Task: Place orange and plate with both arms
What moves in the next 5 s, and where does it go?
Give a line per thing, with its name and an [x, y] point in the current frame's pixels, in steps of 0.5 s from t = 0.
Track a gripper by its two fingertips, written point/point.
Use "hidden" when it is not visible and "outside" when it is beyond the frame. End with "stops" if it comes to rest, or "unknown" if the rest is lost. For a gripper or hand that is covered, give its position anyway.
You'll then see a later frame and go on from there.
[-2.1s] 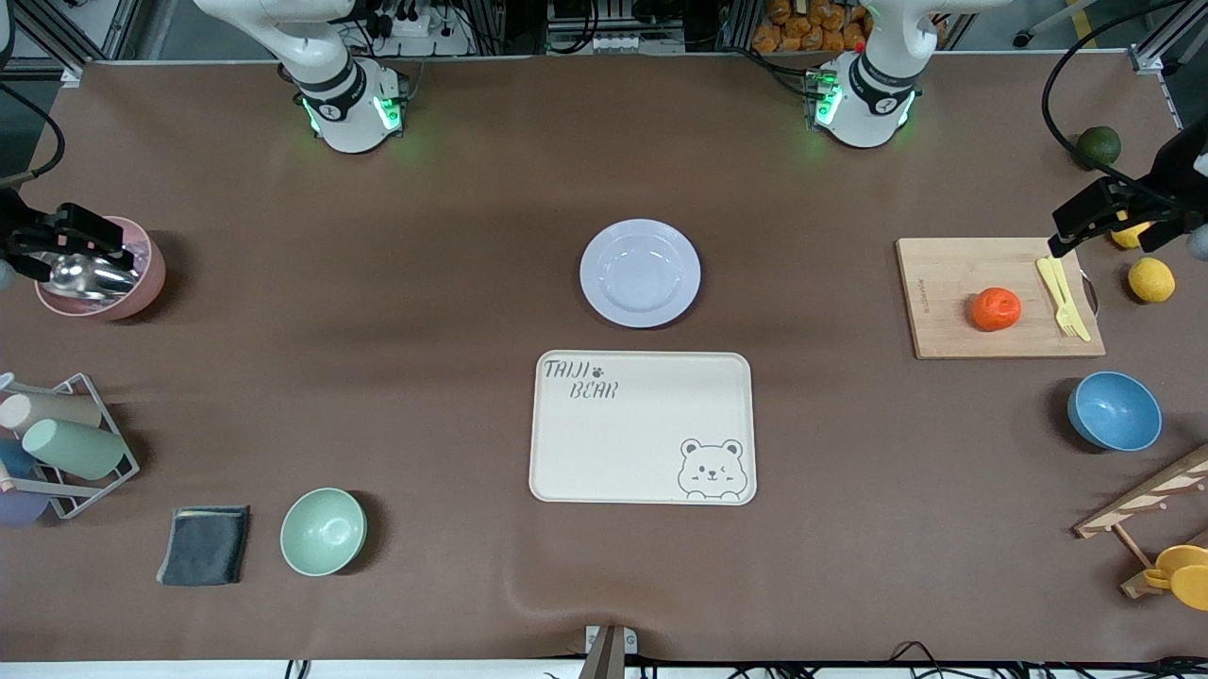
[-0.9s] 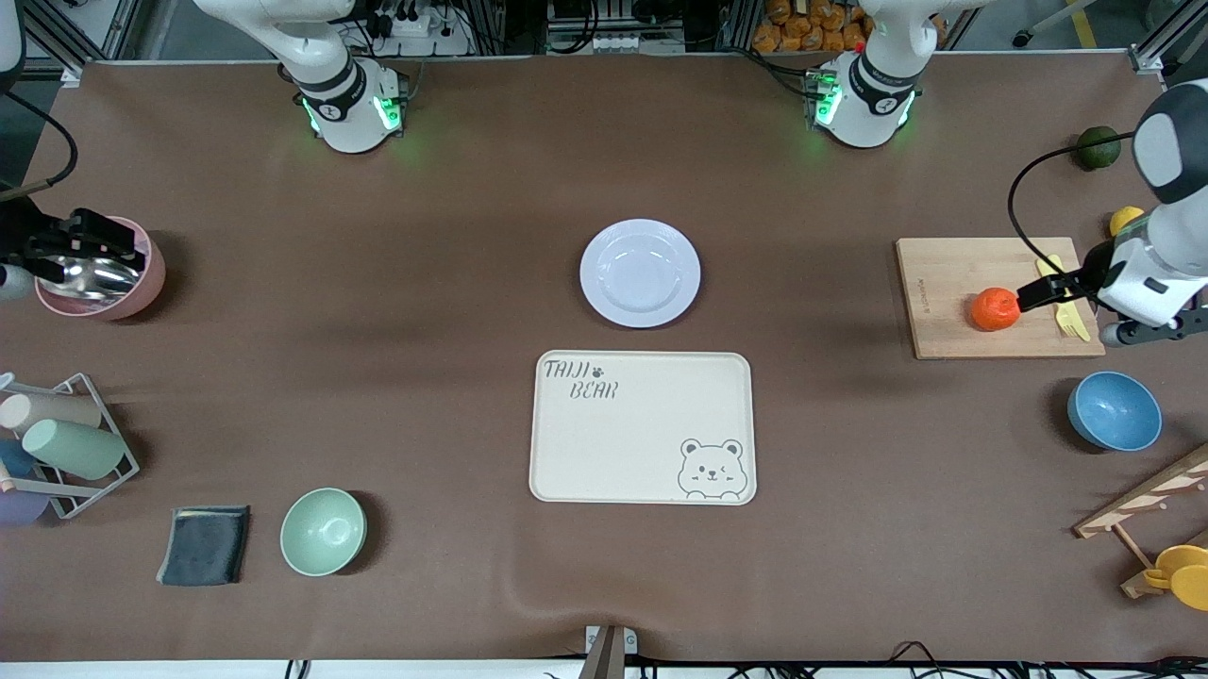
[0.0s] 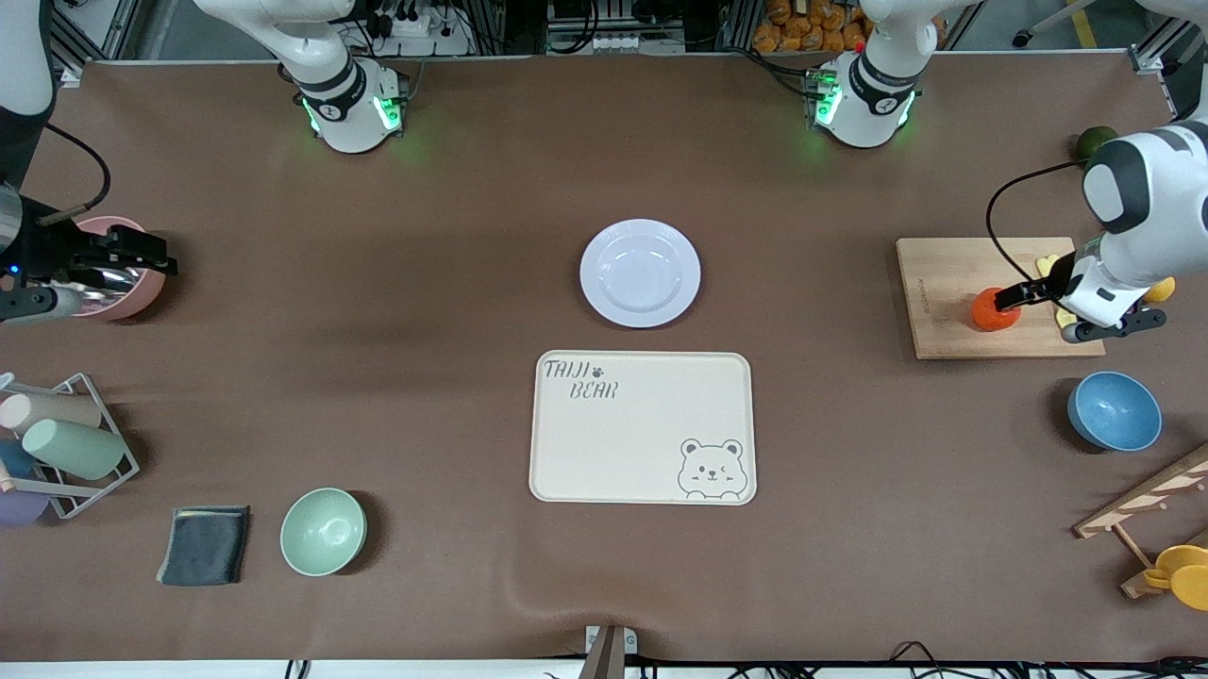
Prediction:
orange: [995, 309] [995, 309] [995, 309] [995, 309] [990, 320] [901, 317] [812, 314] [732, 291] [677, 267] [650, 261] [643, 274]
robot's left gripper: [1000, 308]/[1050, 297] [991, 312]/[1038, 301] [981, 316]/[1027, 306] [978, 313]/[1020, 303] [975, 329]/[1009, 322] [914, 352]/[948, 343] [797, 337]/[830, 321] [709, 298]/[740, 279] [657, 274]/[687, 253] [635, 266]/[664, 247] [628, 280]/[656, 262]
robot's right gripper: [108, 281]/[174, 269] [173, 292]/[226, 281] [219, 300]/[260, 291] [251, 307]/[287, 301] [283, 301]/[315, 297] [322, 296]/[350, 294] [349, 291]/[371, 292] [378, 297]/[394, 297] [399, 296]/[414, 295] [451, 295]/[468, 295] [495, 296]/[513, 293]

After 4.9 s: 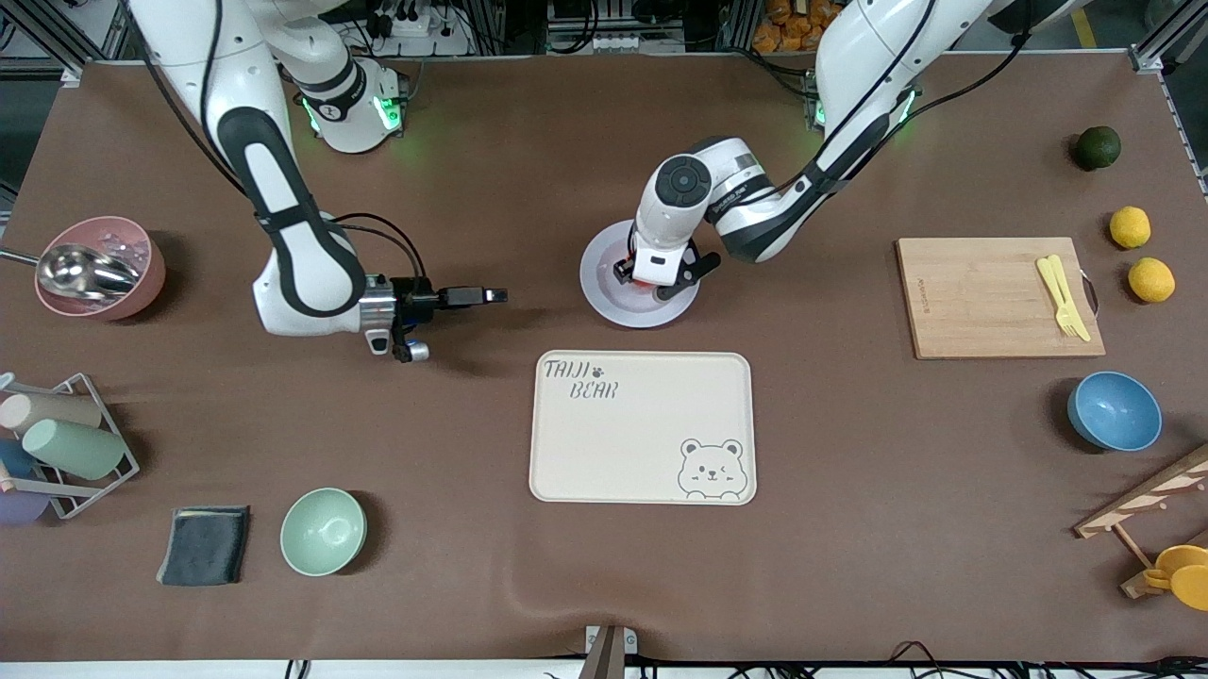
orange: [644, 272] [640, 284] [639, 285] [640, 283] [640, 283] [640, 283] [640, 283] [640, 286] [644, 294] [645, 313] [633, 359]
white round plate: [640, 274] [640, 274] [640, 274] [640, 274] [640, 274] [640, 274] [640, 274] [641, 275] [646, 278] [648, 296] [637, 342]
robot's left gripper: [629, 276]/[657, 258] [621, 290]/[657, 266] [630, 329]/[668, 301] [696, 389]/[741, 357] [794, 411]/[849, 380] [847, 398]/[910, 371] [874, 395]/[940, 369] [888, 376]/[956, 349] [935, 346]/[1006, 324] [1005, 306]/[1084, 293] [1034, 286]/[1111, 273]
robot's right gripper: [489, 297]/[506, 294] [514, 294]/[529, 290] [542, 287]/[557, 283] [556, 286]/[570, 280] [573, 280]/[586, 275] [583, 279]/[596, 274] [590, 278]/[601, 273] [605, 272]/[607, 271] [606, 277]/[608, 276] [615, 278]/[617, 278] [592, 337]/[594, 337]

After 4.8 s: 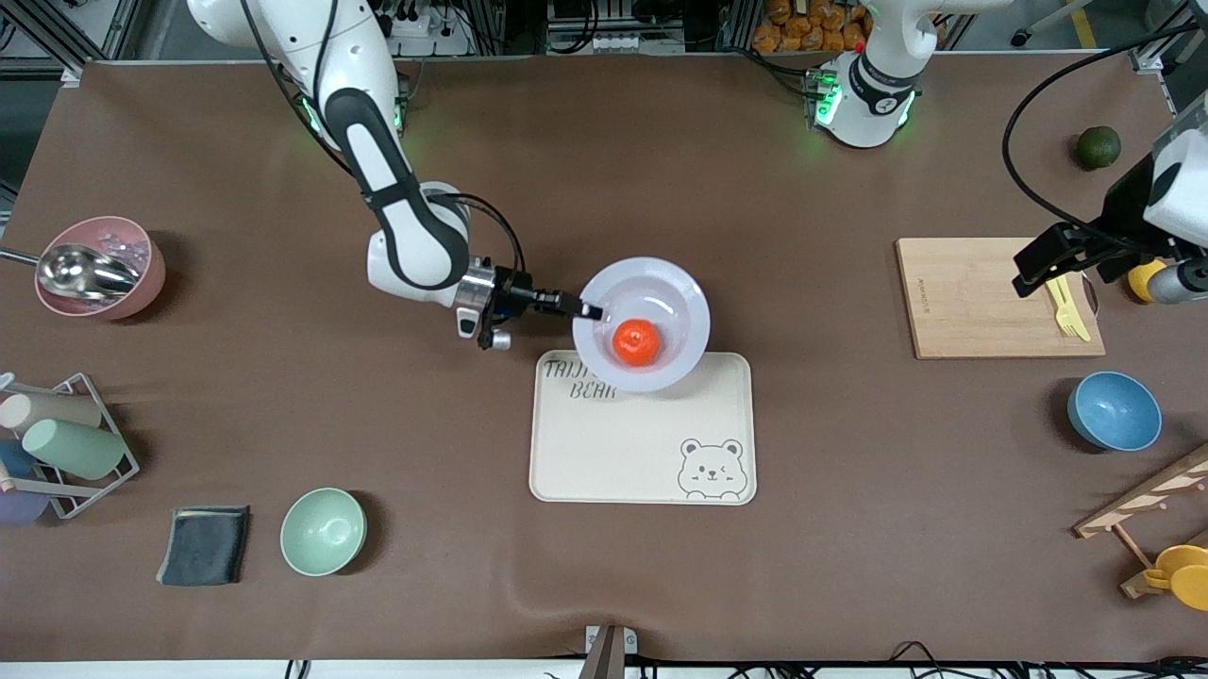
orange: [636, 341] [627, 387] [621, 429] [631, 431] [625, 427] stops
white round plate: [640, 324] [633, 371] [628, 413] [640, 416] [633, 413] stops
robot's right gripper: [601, 314]/[603, 314] [586, 364]/[589, 364] [592, 396]/[594, 396] [603, 397]/[606, 398] [595, 392]/[608, 398] [591, 393]/[607, 400] [585, 390]/[604, 398] [577, 384]/[598, 394] [562, 379]/[586, 393] [521, 367]/[551, 384] [466, 358]/[502, 380]

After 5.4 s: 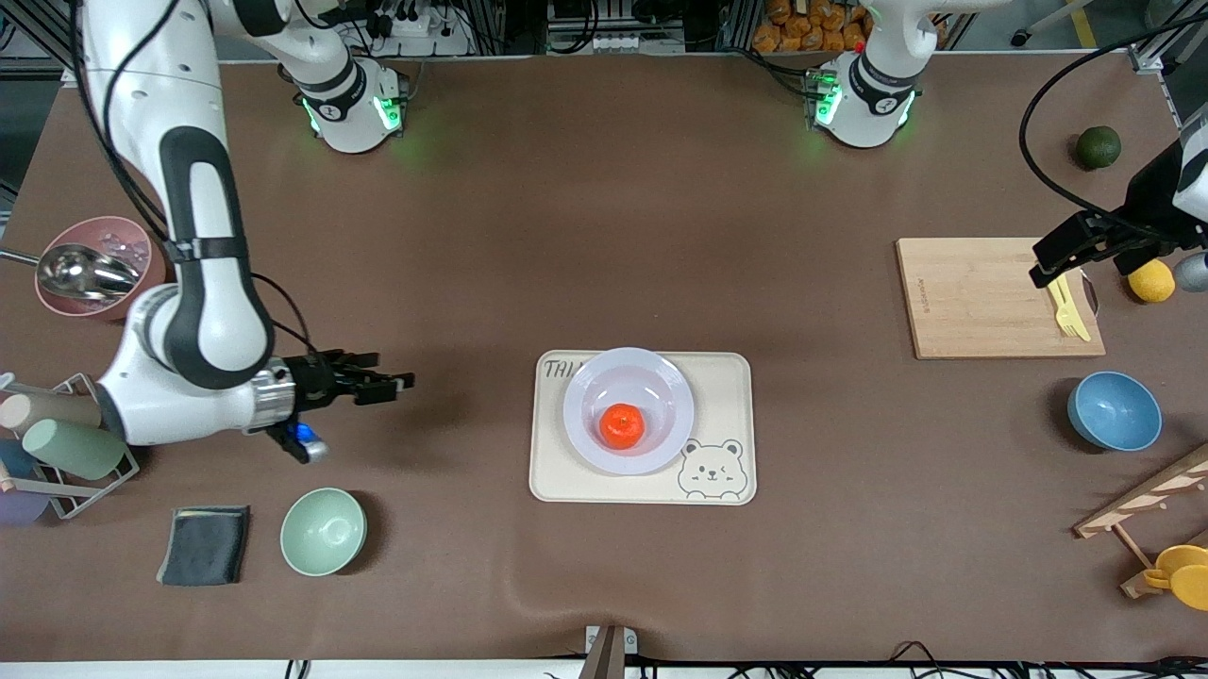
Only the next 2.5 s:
robot's left gripper: [1038, 281]/[1115, 269] [1038, 277]/[1115, 264] [1037, 276]/[1114, 263] [1038, 266]/[1116, 253] [1040, 262]/[1119, 249] [1041, 255]/[1121, 245]
robot's right gripper: [379, 359]/[412, 378] [262, 339]/[307, 351] [179, 316]/[226, 321] [108, 274]/[167, 274] [78, 260]/[142, 259] [72, 267]/[141, 265]

